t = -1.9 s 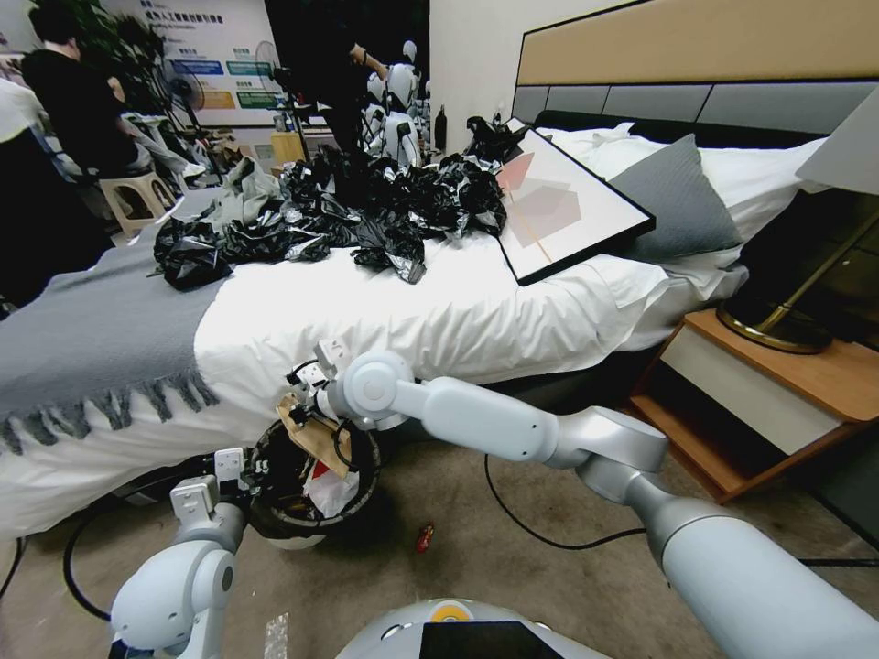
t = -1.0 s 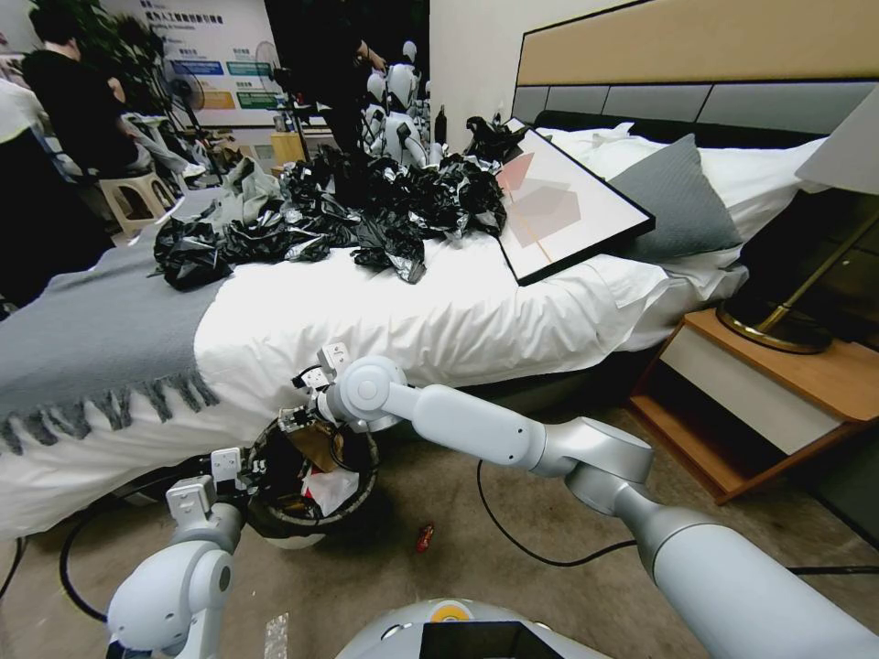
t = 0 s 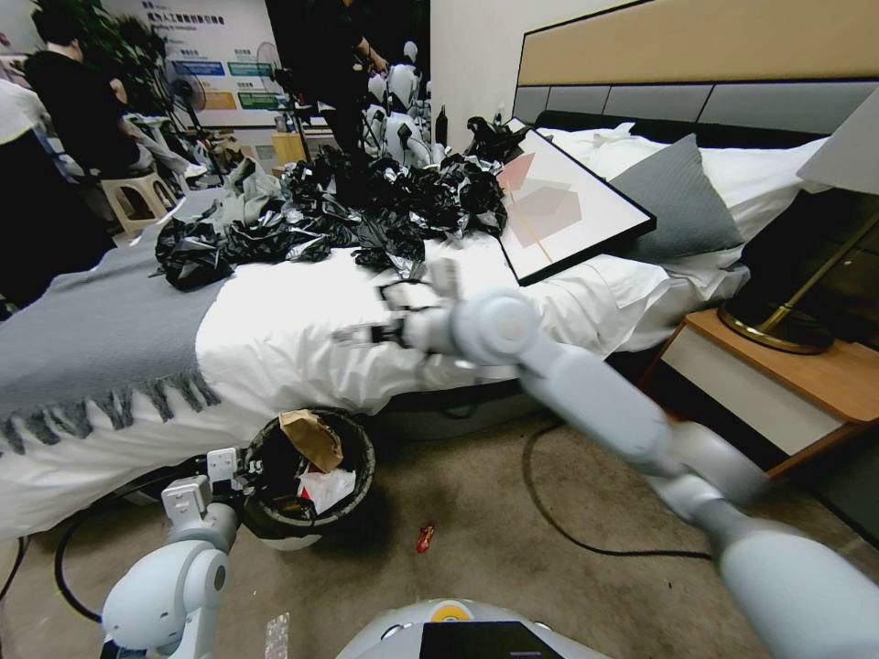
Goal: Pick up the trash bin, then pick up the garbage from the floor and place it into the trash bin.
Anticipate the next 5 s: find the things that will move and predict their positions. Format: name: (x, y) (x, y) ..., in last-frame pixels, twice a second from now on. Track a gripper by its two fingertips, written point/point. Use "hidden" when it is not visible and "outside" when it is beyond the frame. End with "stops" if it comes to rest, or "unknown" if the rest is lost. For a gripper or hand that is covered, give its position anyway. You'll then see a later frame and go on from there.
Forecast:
robot's right gripper: (387, 331)/(341, 335) (477, 341)/(440, 348) (500, 382)/(464, 389) (483, 432)/(449, 442) (465, 467)/(434, 476) (443, 500)/(409, 506) (434, 523)/(398, 527) (436, 537)/(400, 536) (449, 519)/(415, 519) (451, 520)/(417, 519) (452, 529)/(418, 529)

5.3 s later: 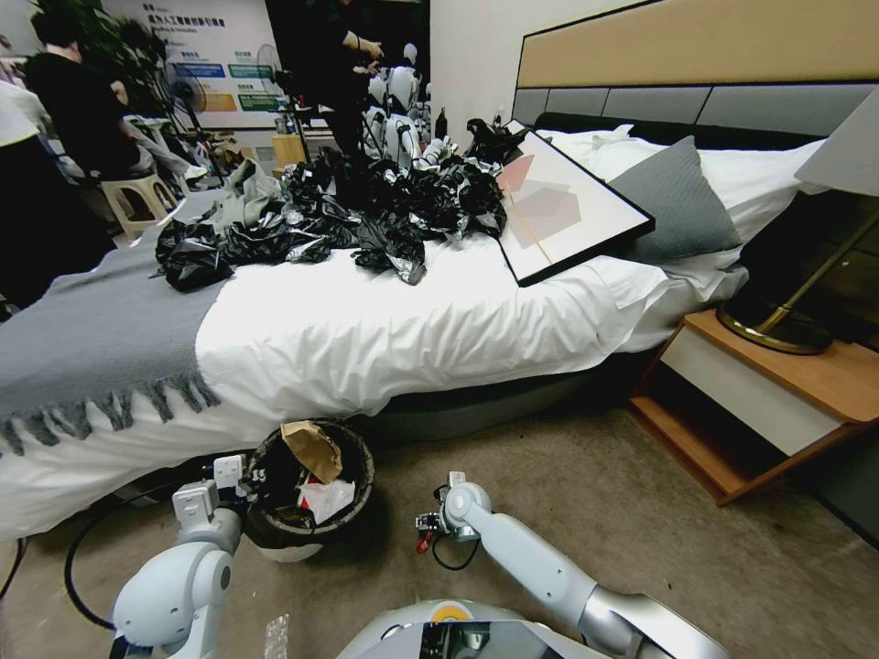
robot's right gripper: (452, 531)/(418, 531) (452, 534)/(417, 535) (457, 537)/(421, 539) (454, 530)/(419, 533) (444, 533)/(409, 538) (446, 536)/(410, 542) (444, 537)/(410, 543) (445, 538)/(411, 545) (441, 539)/(416, 544) (433, 540)/(425, 542) (424, 538)/(424, 538)

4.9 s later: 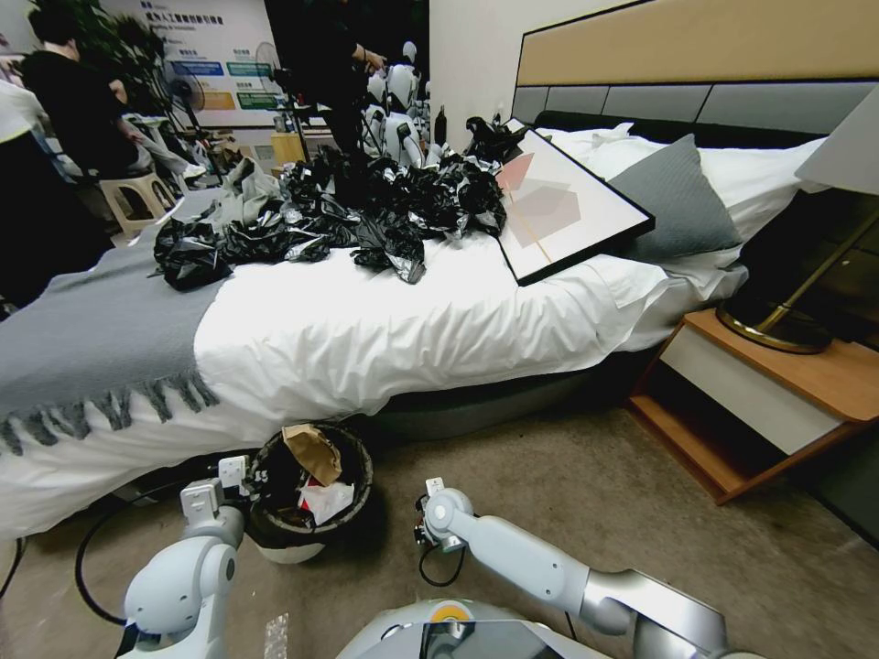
robot's right gripper: (424, 540)/(424, 540) (427, 534)/(427, 534) (440, 522)/(440, 522) (435, 519)/(427, 521) (439, 515)/(412, 522) (444, 517)/(410, 526) (450, 521)/(416, 530) stops

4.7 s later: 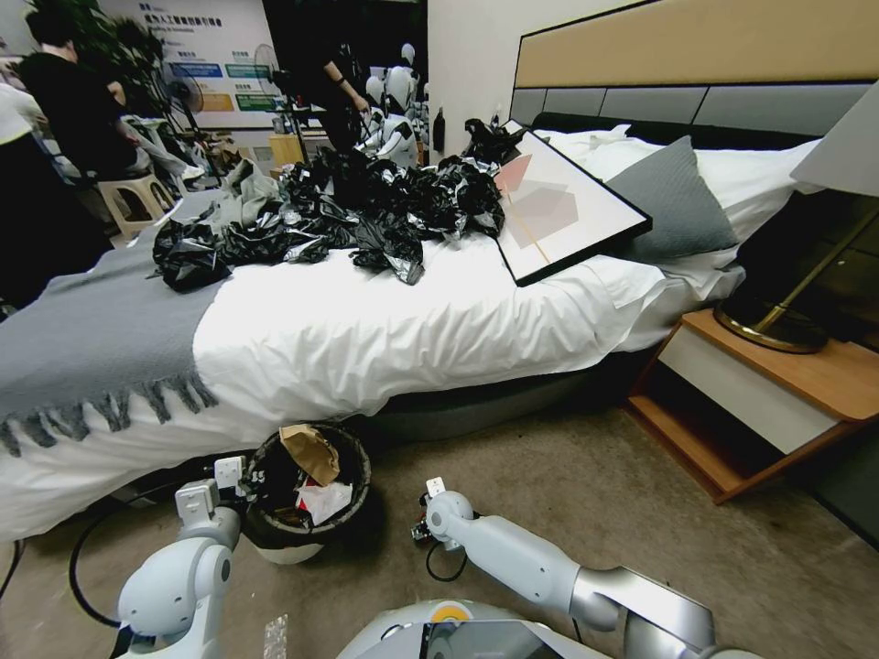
small red wrapper: hidden hidden hidden hidden (450, 491) (441, 462) (400, 421) (312, 412) (278, 443) (290, 461) (309, 470)
robot's right gripper: (448, 526)/(417, 537) (441, 524)/(422, 531) (434, 525)/(433, 526) (434, 526)/(434, 526) (440, 513)/(440, 513) (454, 469)/(454, 469) (414, 432)/(414, 432) (291, 408)/(291, 408) (267, 459)/(267, 459) (297, 471)/(296, 471) (311, 463)/(293, 473)

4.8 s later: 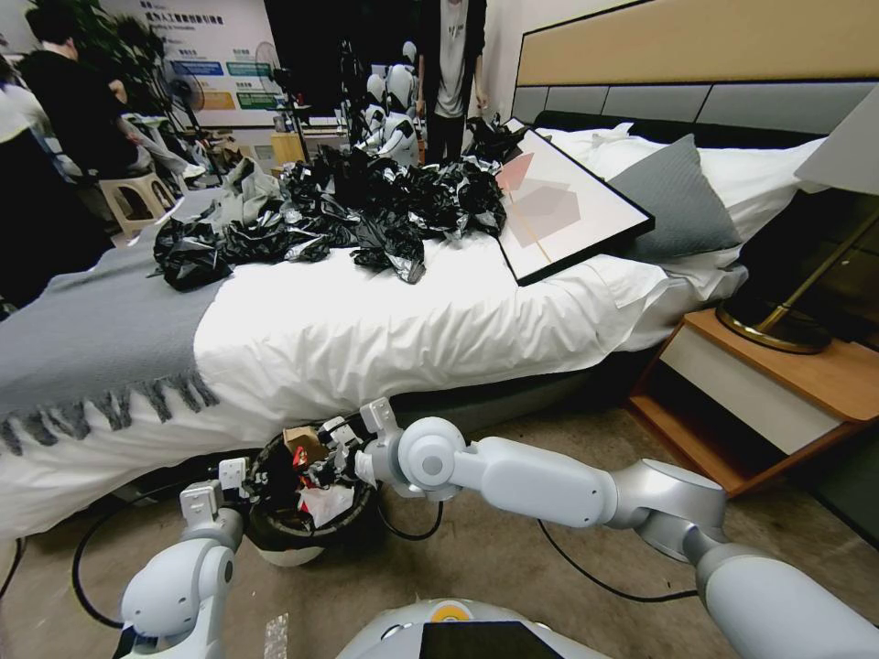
trash bin with black liner: (309, 494) (308, 494) (308, 493) (311, 488) (316, 483) stops
brown paper bag: (312, 456) (312, 455) (312, 454) (315, 449) (319, 444) stops
small red wrapper: (301, 464) (322, 478) (340, 488) (344, 484) (349, 480) (355, 478) stops
robot's left gripper: (262, 466)/(264, 466) (263, 466)/(265, 465) (261, 465)/(263, 465) (264, 459)/(266, 459) (269, 454)/(271, 454) (275, 454)/(277, 454) (272, 454)/(274, 454) (277, 454)/(279, 453) (271, 456)/(273, 456) stops
robot's right gripper: (305, 470)/(298, 474) (316, 454)/(285, 472) (320, 439)/(272, 463) (383, 322)/(338, 339) (614, 293)/(563, 301) (647, 385)/(593, 382) (642, 389)/(589, 384) (638, 400)/(586, 393) stops

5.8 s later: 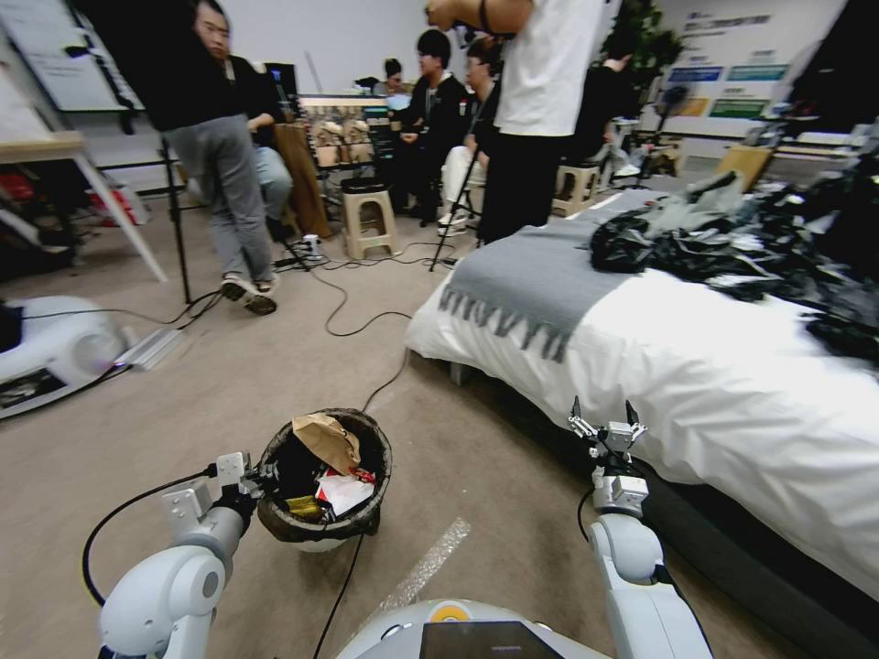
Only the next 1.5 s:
trash bin with black liner: (324, 479) (327, 485) (330, 491) (332, 496)
brown paper bag: (325, 442) (325, 449) (324, 456) (323, 461)
robot's left gripper: (276, 456)/(278, 455) (276, 455)/(278, 455) (276, 473)/(278, 473) (283, 489)/(285, 488)

